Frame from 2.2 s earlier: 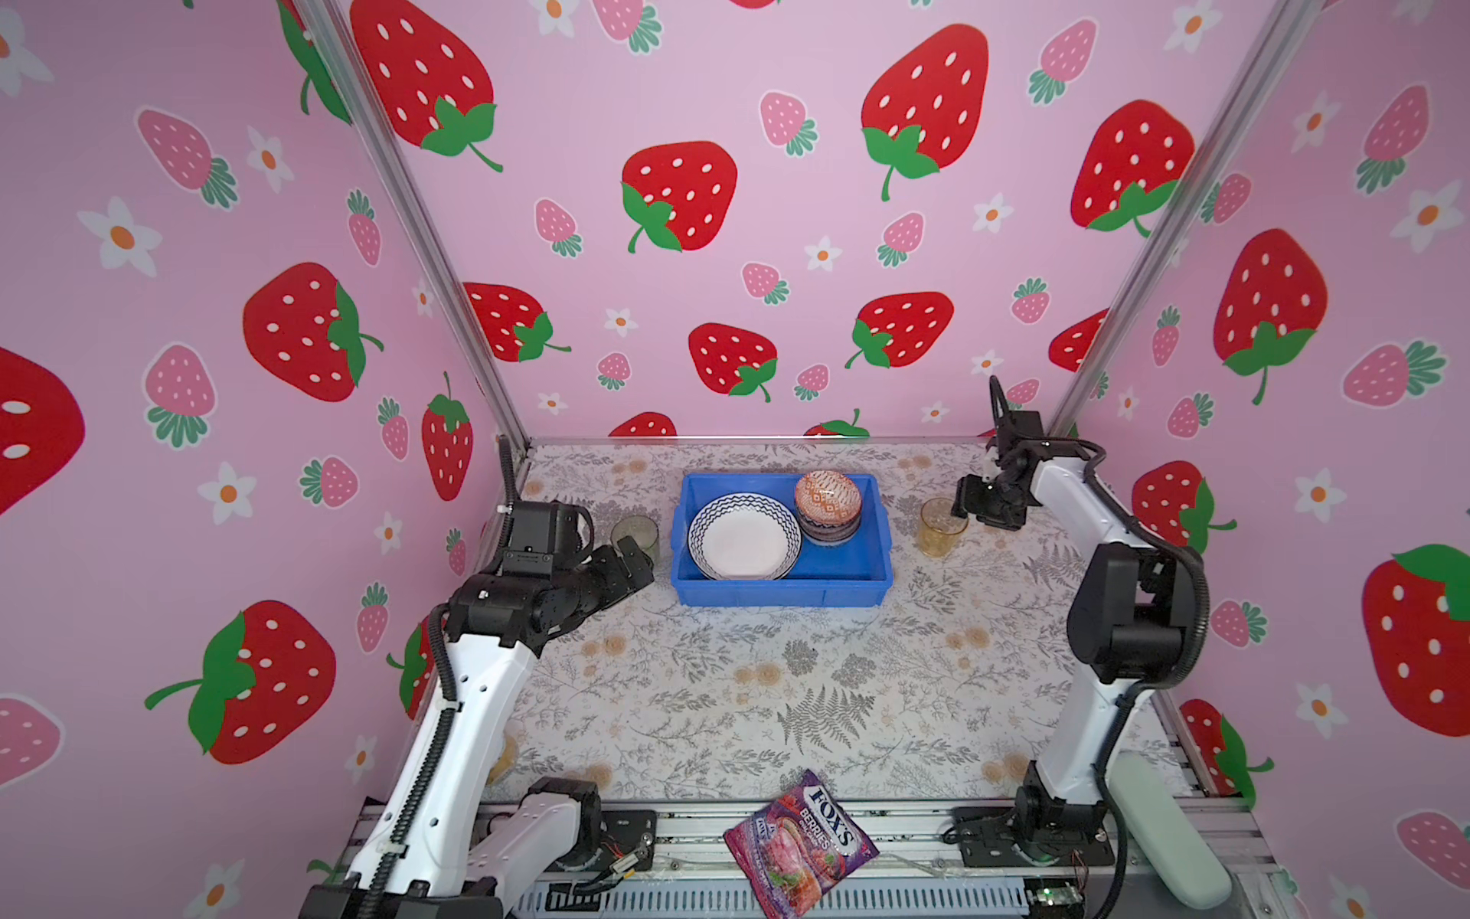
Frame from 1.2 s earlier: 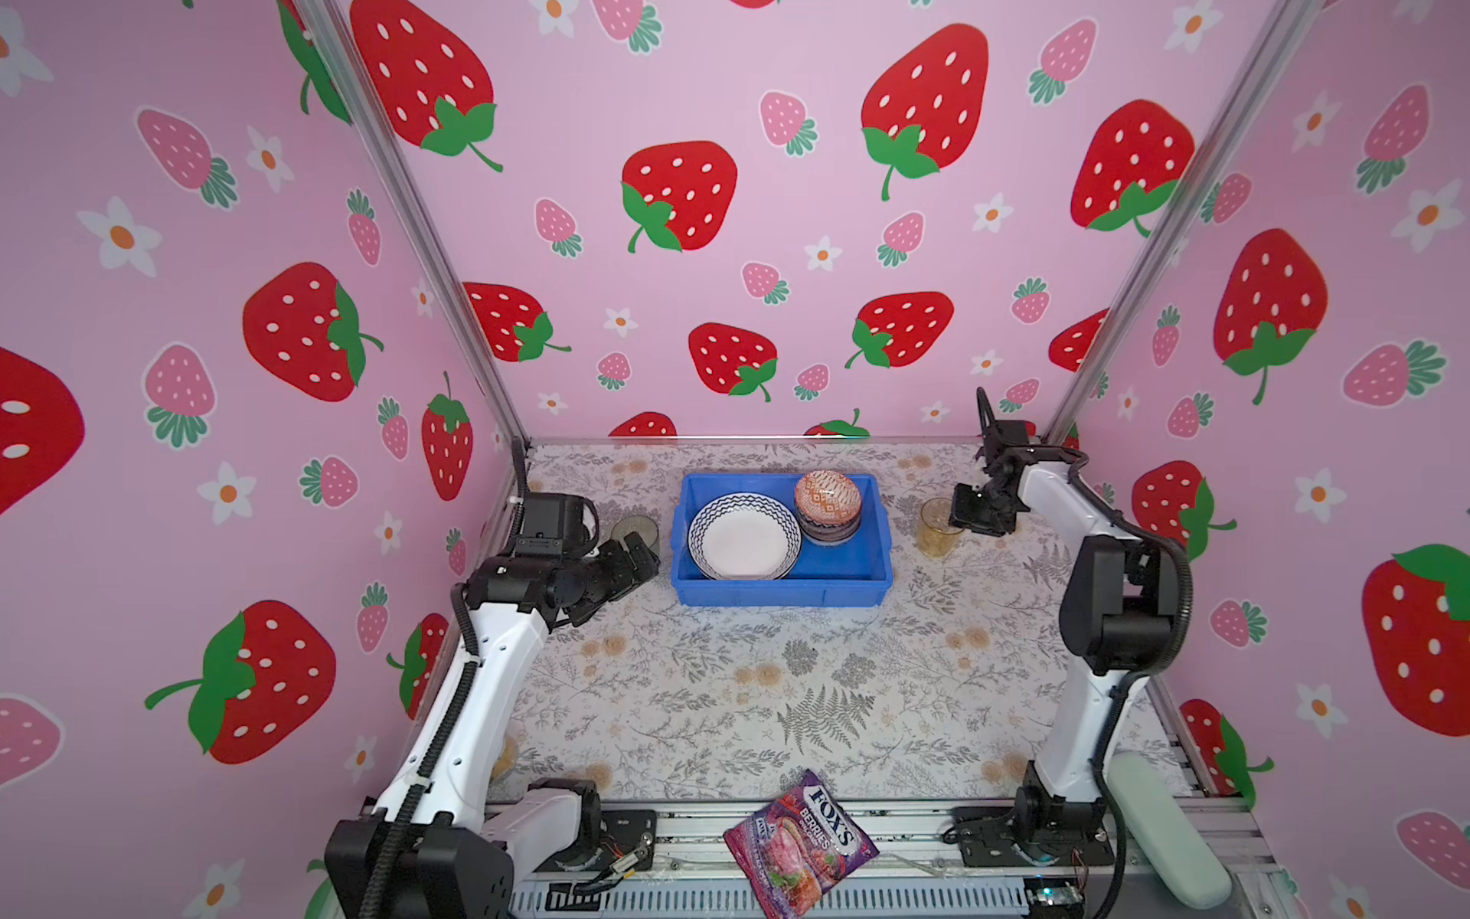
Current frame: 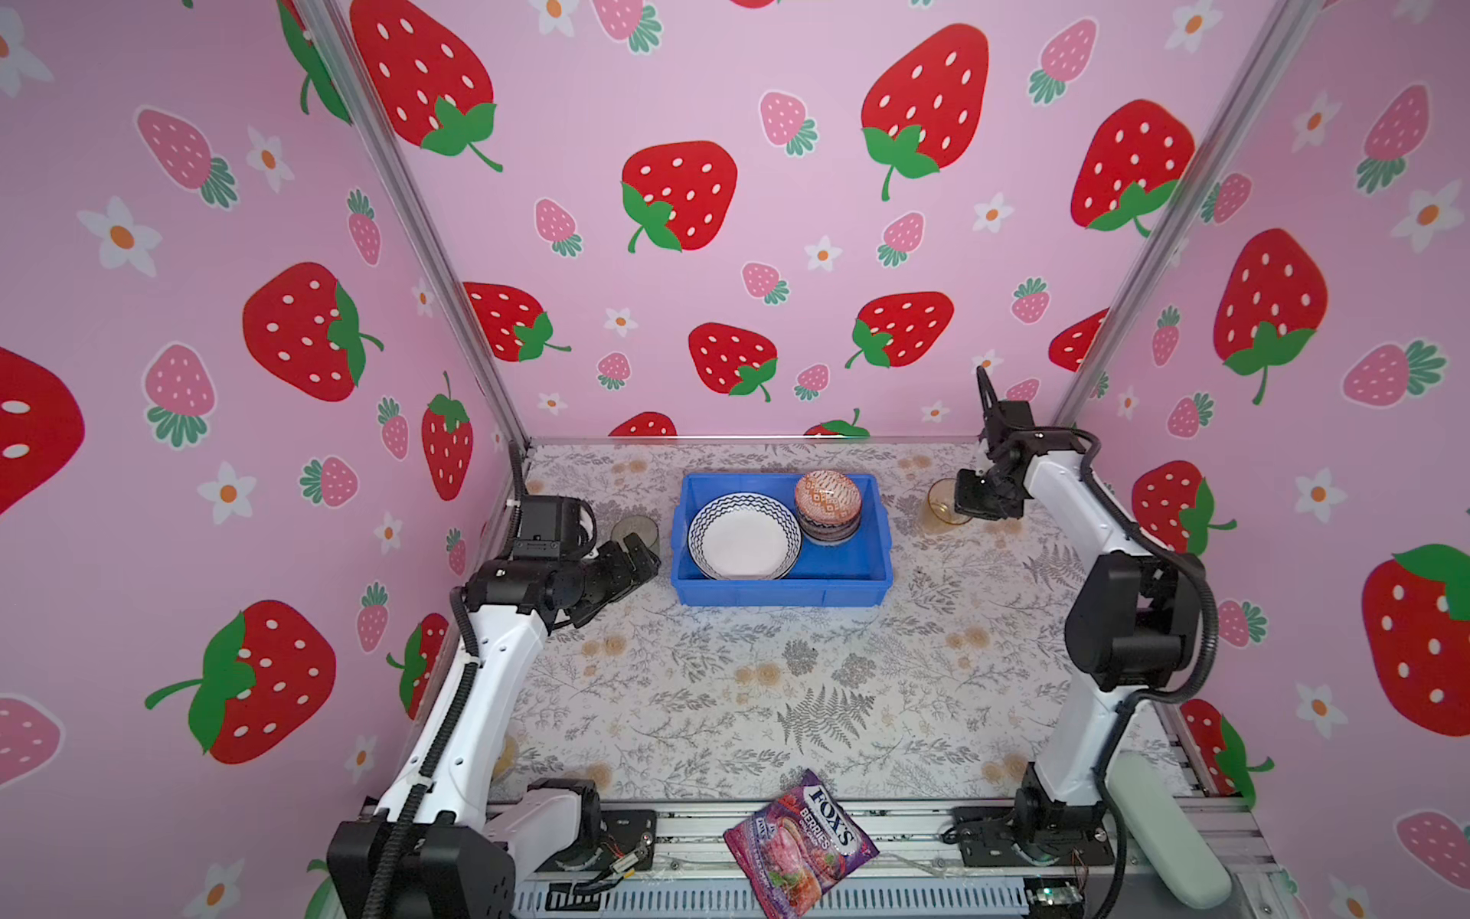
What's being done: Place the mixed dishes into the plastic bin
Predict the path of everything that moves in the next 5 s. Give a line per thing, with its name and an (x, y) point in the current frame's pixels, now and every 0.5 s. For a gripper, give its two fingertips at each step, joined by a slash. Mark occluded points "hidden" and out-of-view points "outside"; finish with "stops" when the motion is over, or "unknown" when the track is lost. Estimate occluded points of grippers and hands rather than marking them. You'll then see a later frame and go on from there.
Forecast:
amber translucent cup: (946, 505) (912, 492) (857, 538) (842, 546) (841, 553) stops
left gripper: (659, 567)/(636, 533) (654, 566)/(631, 532) (650, 571)/(628, 537) (648, 574)/(625, 540) (648, 574)/(625, 540) (648, 574)/(625, 541) (650, 574)/(627, 542) (652, 574)/(629, 542) (641, 538)/(622, 505) stops
right gripper: (955, 505)/(960, 489) (927, 495)/(929, 477) (875, 535)/(875, 516) (860, 540)/(860, 524) (855, 544)/(855, 530) (849, 550)/(849, 537) (848, 554)/(848, 540) (848, 545)/(843, 515) (871, 540)/(868, 501) (900, 553)/(903, 516) (915, 558)/(921, 519)

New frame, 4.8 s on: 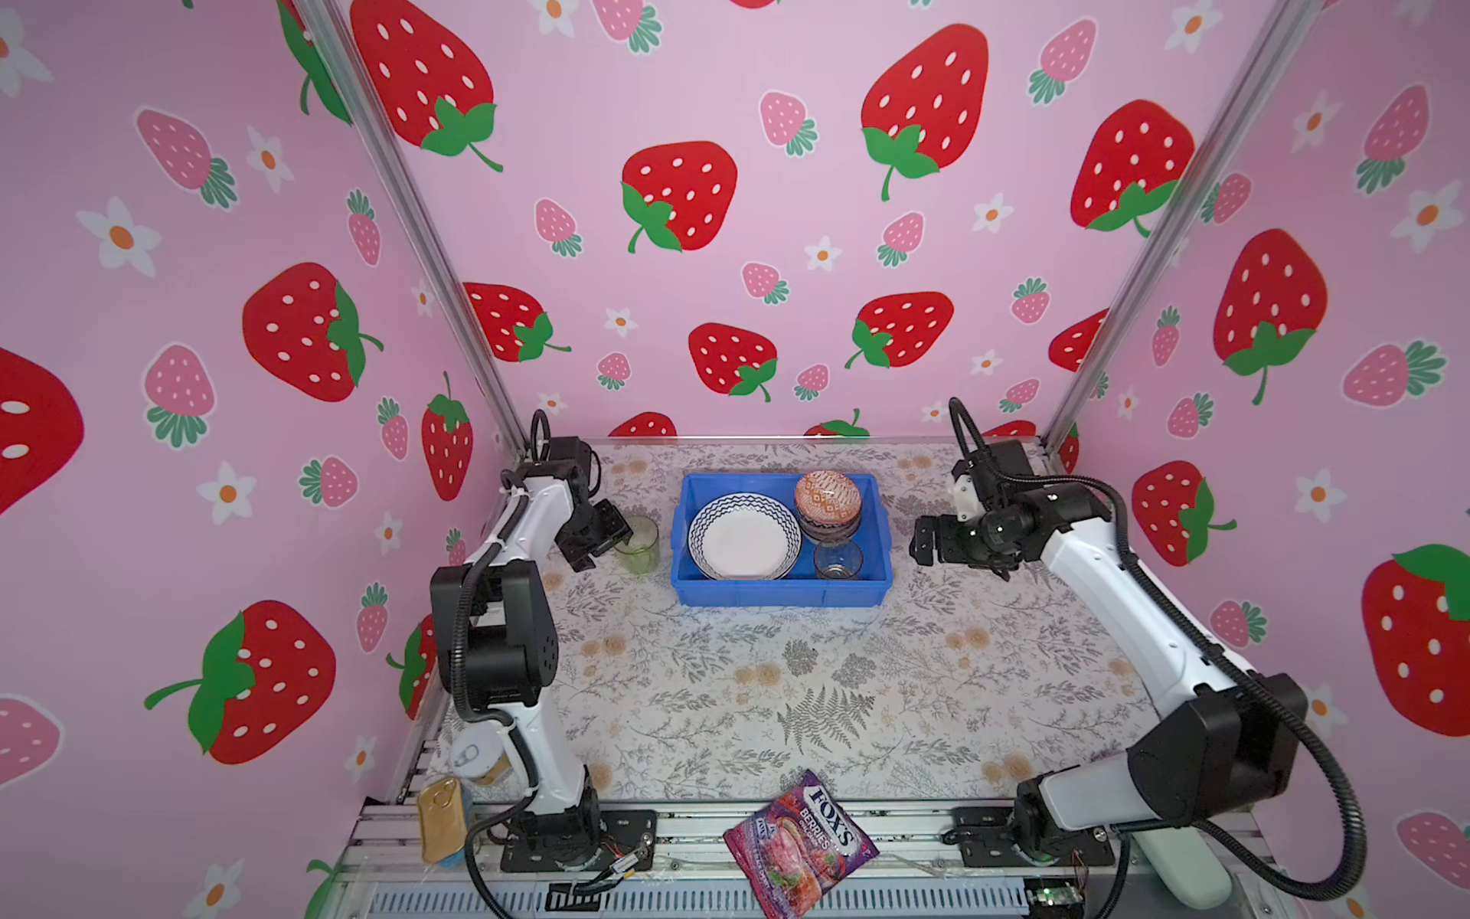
green translucent cup: (636, 542) (636, 542) (633, 544) (632, 533) (702, 496) (797, 506) (837, 533) (842, 544) stops
left gripper: (632, 535)/(613, 505) (627, 535)/(614, 511) (626, 535)/(615, 517) (626, 525)/(616, 512) (693, 494)/(685, 479) (787, 504)/(780, 490) (830, 527)/(823, 517) (836, 535)/(829, 526) (836, 535)/(829, 526) (836, 539)/(827, 530) (836, 544)/(825, 538)
right gripper: (914, 561)/(919, 522) (916, 556)/(923, 517) (914, 556)/(921, 517) (911, 556)/(918, 517) (915, 555)/(925, 517) (927, 562)/(939, 524) (934, 569)/(947, 530) stops

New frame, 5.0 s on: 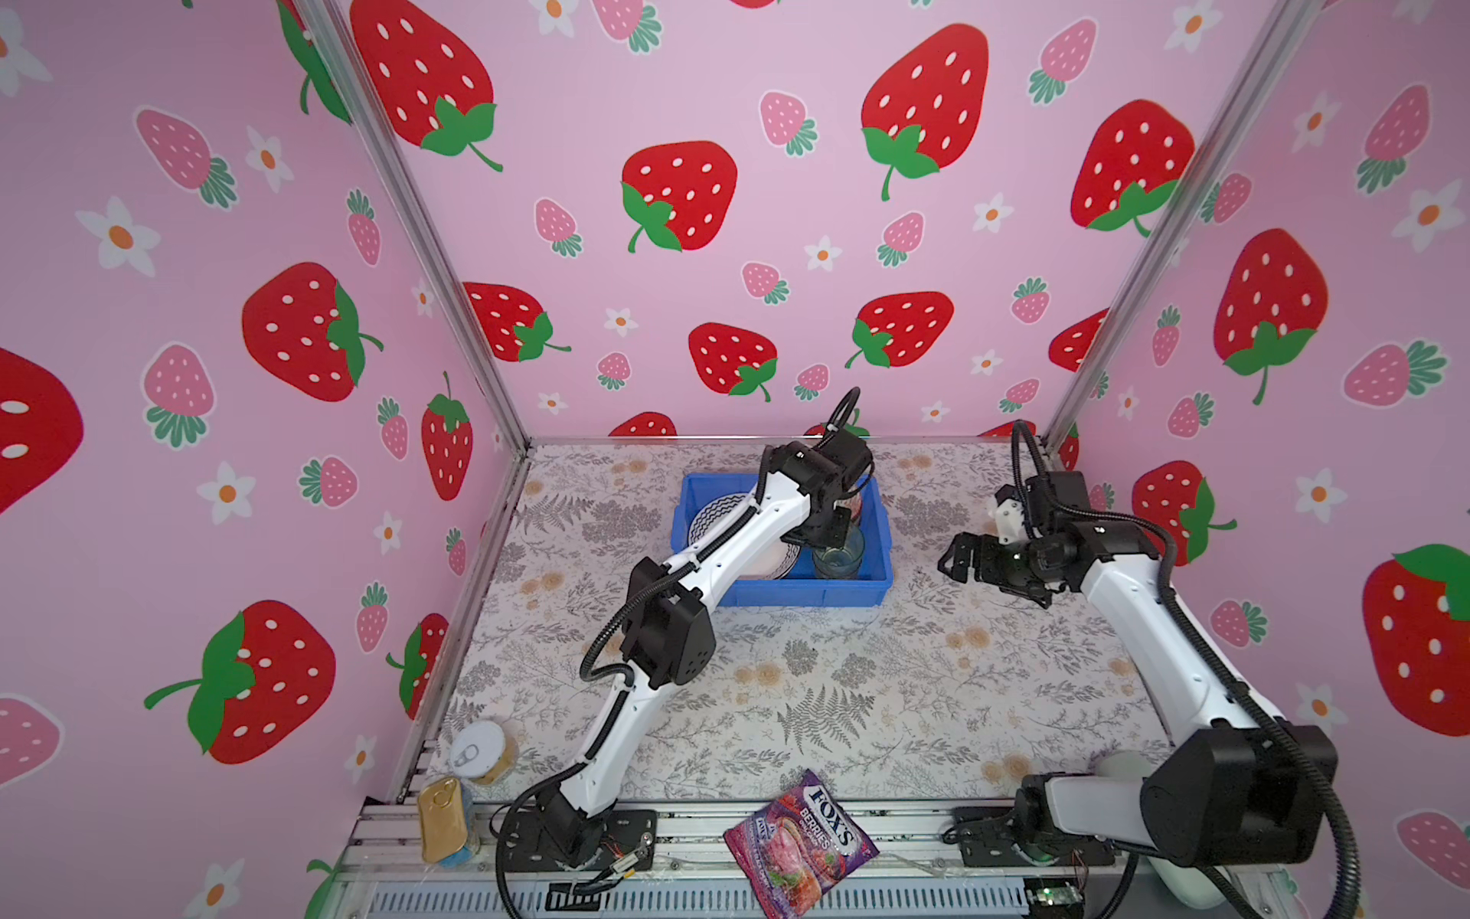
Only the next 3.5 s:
left gripper: (836, 545)/(825, 538) (783, 556)/(776, 538) (730, 567)/(727, 538) (678, 579)/(678, 538) (659, 614)/(656, 574) (653, 613)/(650, 574) (649, 605)/(645, 566) (648, 600)/(643, 561)
right gripper: (942, 574)/(955, 535) (946, 558)/(958, 519) (951, 541)/(960, 503) (955, 524)/(962, 487) (954, 569)/(959, 535) (954, 596)/(958, 562) stops

